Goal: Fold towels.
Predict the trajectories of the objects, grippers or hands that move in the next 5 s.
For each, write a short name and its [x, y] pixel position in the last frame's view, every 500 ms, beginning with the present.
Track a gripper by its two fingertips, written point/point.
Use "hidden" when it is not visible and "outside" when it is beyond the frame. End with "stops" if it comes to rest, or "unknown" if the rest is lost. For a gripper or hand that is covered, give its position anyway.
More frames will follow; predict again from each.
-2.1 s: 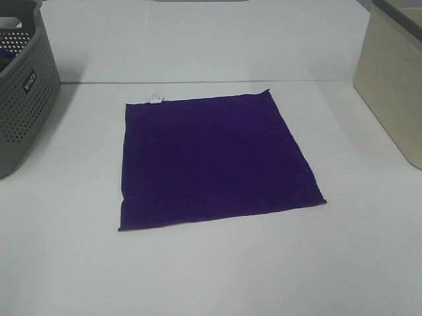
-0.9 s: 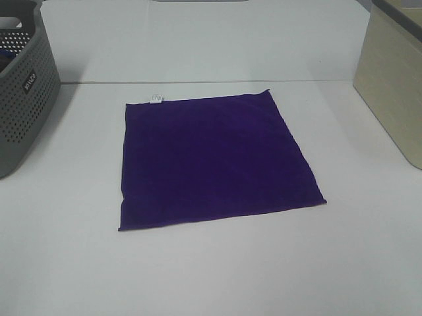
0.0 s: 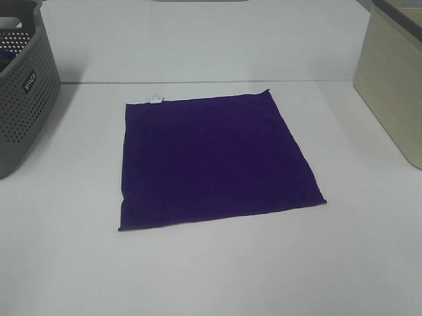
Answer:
left gripper: outside outside outside outside outside [69, 176]/[15, 184] [94, 184]/[42, 193] [133, 196]/[84, 206] [138, 190]/[90, 204] [151, 191]/[103, 208] [170, 197]/[123, 216]
right gripper: outside outside outside outside [382, 121]/[421, 149] [374, 109]/[410, 136] [361, 107]/[393, 134] [349, 125]/[378, 150] [335, 150]/[365, 173] [315, 163]/[344, 184] [292, 167]/[319, 186]

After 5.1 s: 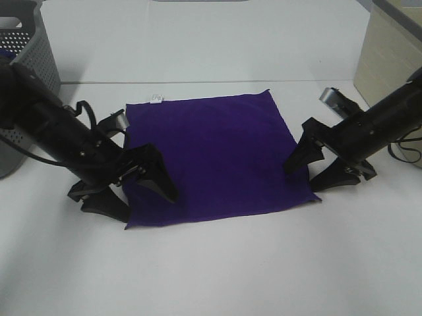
purple towel: [214, 160] [214, 157] [213, 158] [210, 143] [211, 123] [213, 118] [212, 120] stops
left gripper: [175, 198]/[128, 218] [185, 209]/[163, 215] [167, 216]/[161, 218] [155, 179]/[150, 181] [158, 127]/[153, 129] [170, 108]/[165, 109] [176, 109]/[169, 110] [168, 113]/[148, 108] [146, 104]/[109, 101] [135, 106]/[102, 116] [166, 121]/[130, 127]
right gripper: [286, 169]/[313, 187] [275, 188]/[289, 190] [276, 191]/[280, 193] [271, 147]/[275, 150] [266, 91]/[270, 94] [263, 80]/[267, 82] [260, 90]/[271, 93] [256, 85]/[282, 92] [270, 66]/[309, 76] [294, 58]/[340, 68] [303, 53]/[350, 63]

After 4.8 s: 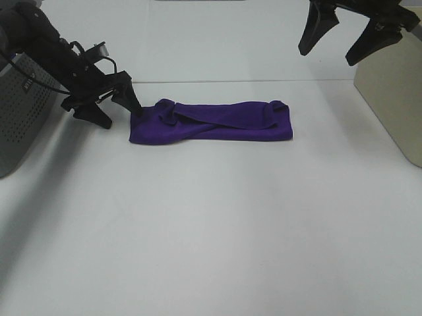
purple towel: [210, 122] [219, 122] [220, 121] [210, 121] [232, 127] [238, 125] stops
left gripper: [140, 114]/[109, 127] [181, 124]/[156, 128] [180, 116]/[172, 121] [174, 101]/[168, 105] [225, 104]/[220, 107] [261, 91]/[255, 92] [249, 68]/[235, 64] [176, 39]/[144, 35] [104, 11]/[54, 5] outside outside
right gripper: [303, 53]/[350, 63] [302, 53]/[350, 63] [301, 52]/[349, 63] [298, 51]/[346, 63] [298, 41]/[345, 55] [304, 18]/[353, 34] [313, 3]/[363, 20] [323, 3]/[375, 18] [333, 3]/[386, 16] outside outside

